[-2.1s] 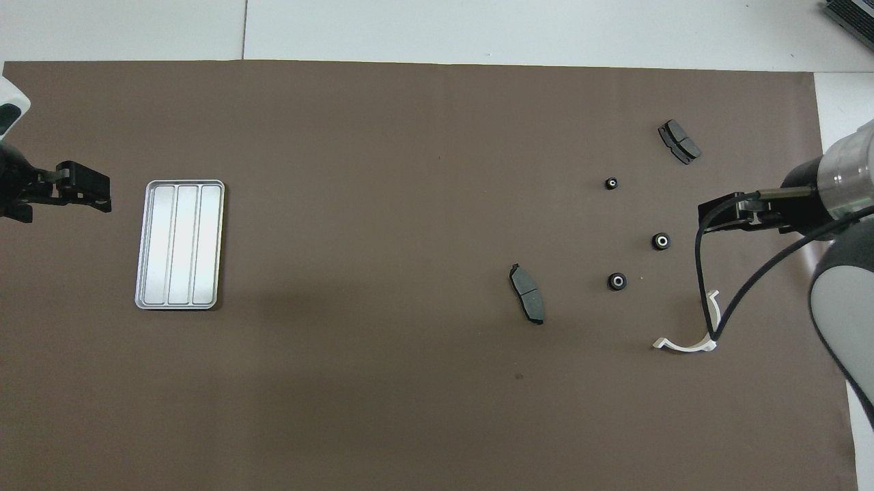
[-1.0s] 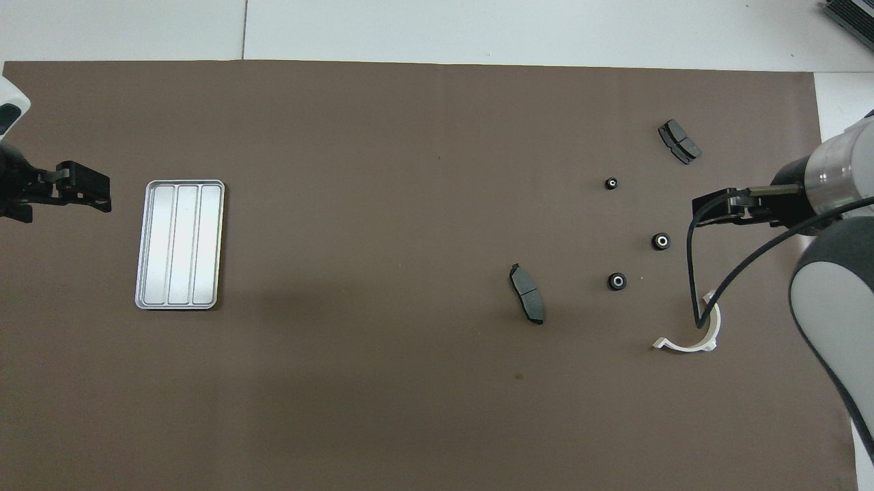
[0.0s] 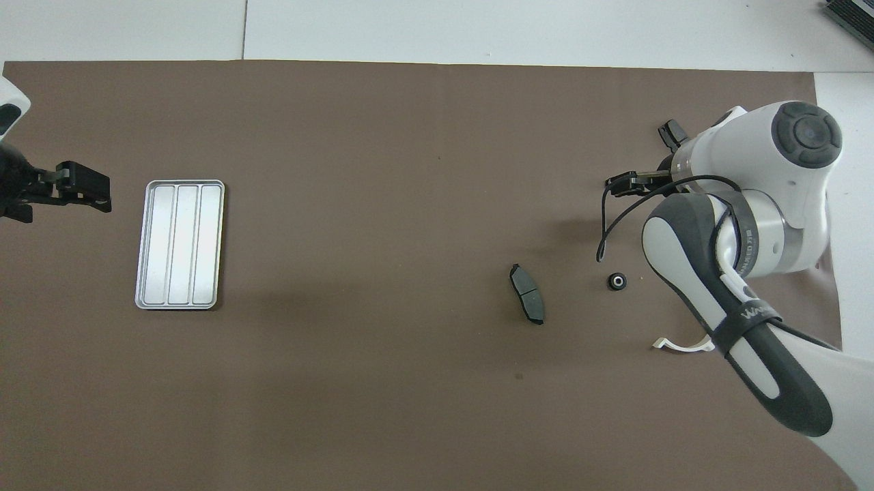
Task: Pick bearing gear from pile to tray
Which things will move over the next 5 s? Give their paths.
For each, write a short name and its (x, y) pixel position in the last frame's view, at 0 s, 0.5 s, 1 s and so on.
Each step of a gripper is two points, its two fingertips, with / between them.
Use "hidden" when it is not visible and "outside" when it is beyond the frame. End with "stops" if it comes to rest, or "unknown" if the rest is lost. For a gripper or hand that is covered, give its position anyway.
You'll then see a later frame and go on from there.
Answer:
small black bearing gear: hidden (612, 183) (612, 183) (612, 183) (612, 183) hidden hidden hidden hidden hidden (410, 270)
robot's left gripper: (101, 202)/(25, 213) (101, 202)/(25, 213) (101, 202)/(25, 213) (101, 202)/(25, 213) (101, 202)/(25, 213) (101, 202)/(25, 213) (101, 202)/(25, 213) (101, 202)/(25, 212) (101, 202)/(25, 212) (112, 176)/(38, 184) (227, 175)/(165, 179)
robot's right gripper: (670, 190)/(619, 191) (646, 185)/(600, 186) (637, 180)/(592, 181) (627, 182)/(594, 183) (615, 181)/(604, 182) (593, 183)/(581, 183) (514, 208)/(502, 208) (437, 249)/(425, 249) (429, 267)/(401, 266) (475, 236)/(425, 232) (555, 217)/(506, 213)

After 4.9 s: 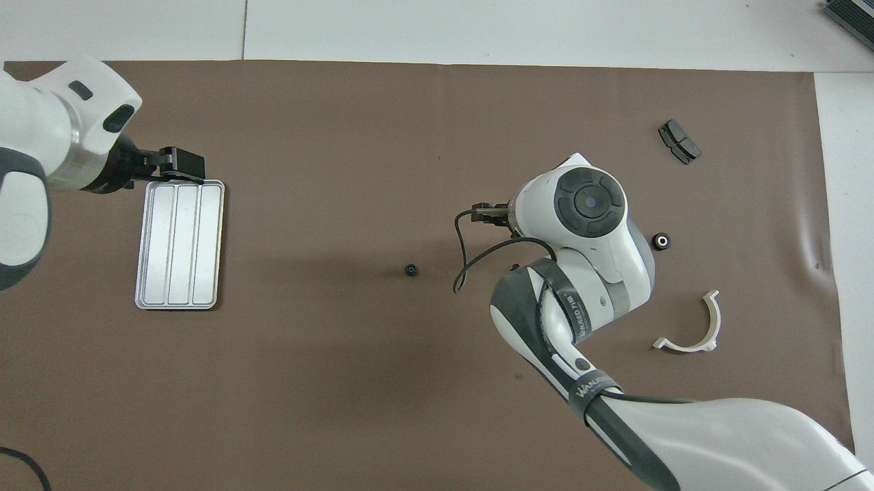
small black bearing gear: (410, 270) (410, 270) (410, 270) hidden hidden hidden hidden hidden hidden (195, 200) (172, 203)
robot's left gripper: (203, 175)/(138, 179) (334, 196)/(280, 203) (412, 237)/(363, 243) (436, 264)/(388, 269) (436, 267)/(392, 273) (433, 267)/(398, 272) (426, 267)/(402, 270) (421, 268)/(409, 269) (409, 257)/(396, 259) (252, 194)/(239, 196) (173, 198)/(160, 200)
robot's right gripper: (541, 219)/(492, 215) (617, 216)/(568, 217) (634, 249)/(587, 252) (639, 267)/(593, 272) (634, 275)/(598, 279) (628, 279)/(602, 282) (622, 273)/(605, 275) (598, 245)/(581, 248) (549, 247)/(531, 249) (504, 252)/(487, 252) (431, 260)/(413, 259)

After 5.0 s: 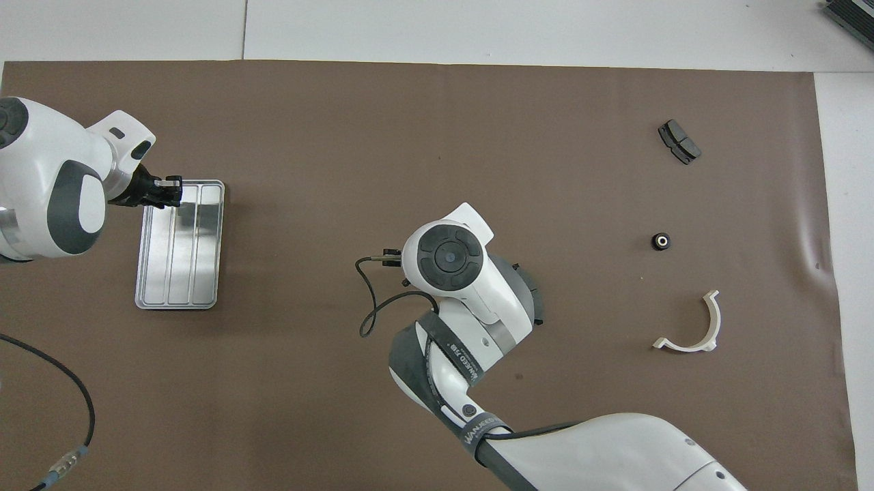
black bearing gear: hidden hidden hidden (407, 265) (407, 265) (407, 265) hidden hidden hidden (295, 200) (224, 205)
robot's left gripper: (173, 198)/(160, 200) (184, 197)/(152, 201) (215, 184)/(183, 188) (337, 190)/(306, 197) (409, 220)/(377, 226) (420, 244)/(389, 248) (422, 252)/(391, 256) (417, 253)/(394, 256) (413, 253)/(397, 255) (356, 208)/(340, 212) (215, 187)/(197, 190)
robot's right gripper: (432, 260)/(415, 259) (416, 262)/(398, 261) (433, 260)/(386, 257) (516, 212)/(467, 203) (602, 203)/(552, 200) (665, 224)/(617, 225) (684, 237)/(638, 241) (682, 241)/(645, 245) (665, 239)/(648, 241) (618, 219)/(600, 221) (545, 219)/(527, 220)

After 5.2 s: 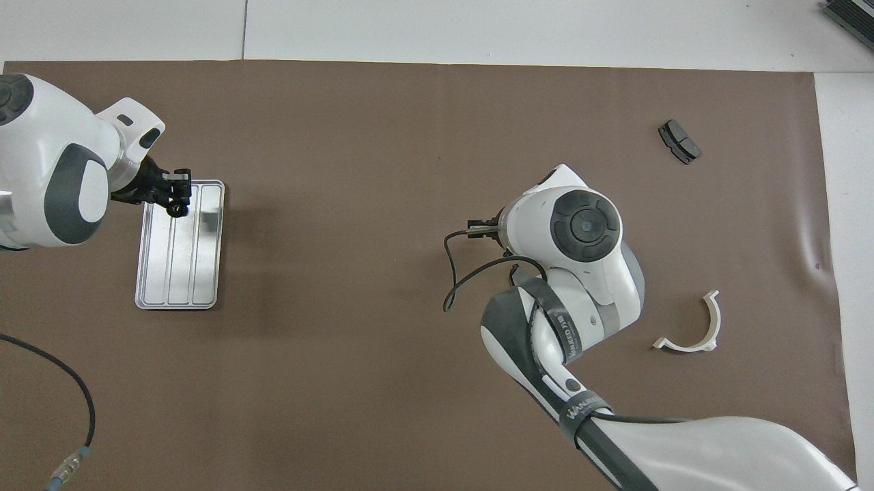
black bearing gear: (176, 209) (183, 259) (189, 261) (191, 261) hidden (191, 261) stops
black bearing gear: hidden hidden hidden hidden (414, 251) (414, 251) hidden hidden hidden hidden (255, 179)
robot's left gripper: (183, 197)/(165, 199) (190, 249)/(173, 251) (198, 238)/(172, 241) (261, 194)/(228, 203) (397, 200)/(363, 209) (430, 219)/(397, 224) (430, 241)/(399, 244) (429, 246)/(401, 249) (423, 247)/(403, 248) (412, 239)/(395, 241) (296, 177)/(278, 181)
robot's right gripper: (506, 228)/(488, 228) (436, 240)/(418, 240) (427, 250)/(403, 250) (458, 224)/(410, 221) (575, 170)/(522, 156) (689, 174)/(627, 163) (744, 204)/(676, 194) (773, 208)/(699, 204) (778, 217)/(705, 214) stops

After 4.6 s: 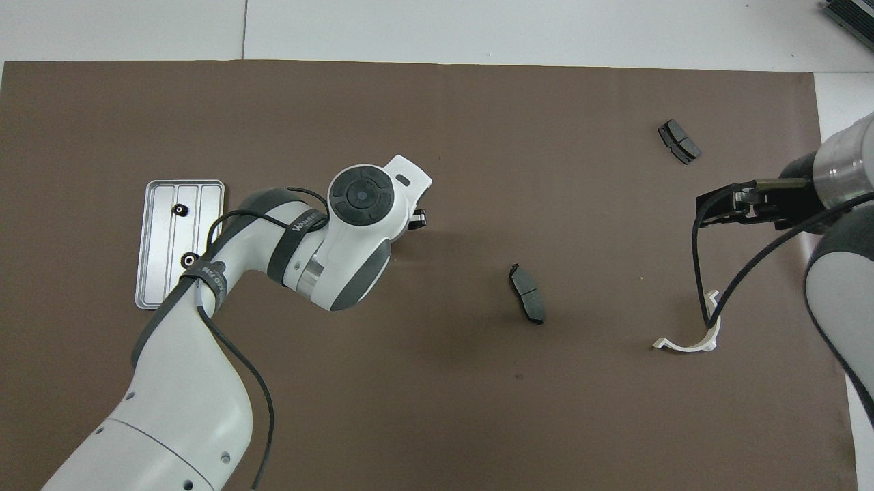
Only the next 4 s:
black bearing gear: hidden (255, 179) (184, 207) (138, 234) (160, 251) (167, 255) stops
robot's left gripper: (396, 224)/(378, 226) (261, 174)/(242, 177) (161, 196)/(141, 198) (144, 232)/(125, 233) (172, 249)/(151, 251) (168, 230)/(126, 235) (132, 181)/(73, 186) (121, 181)/(54, 184) (124, 173)/(54, 177)

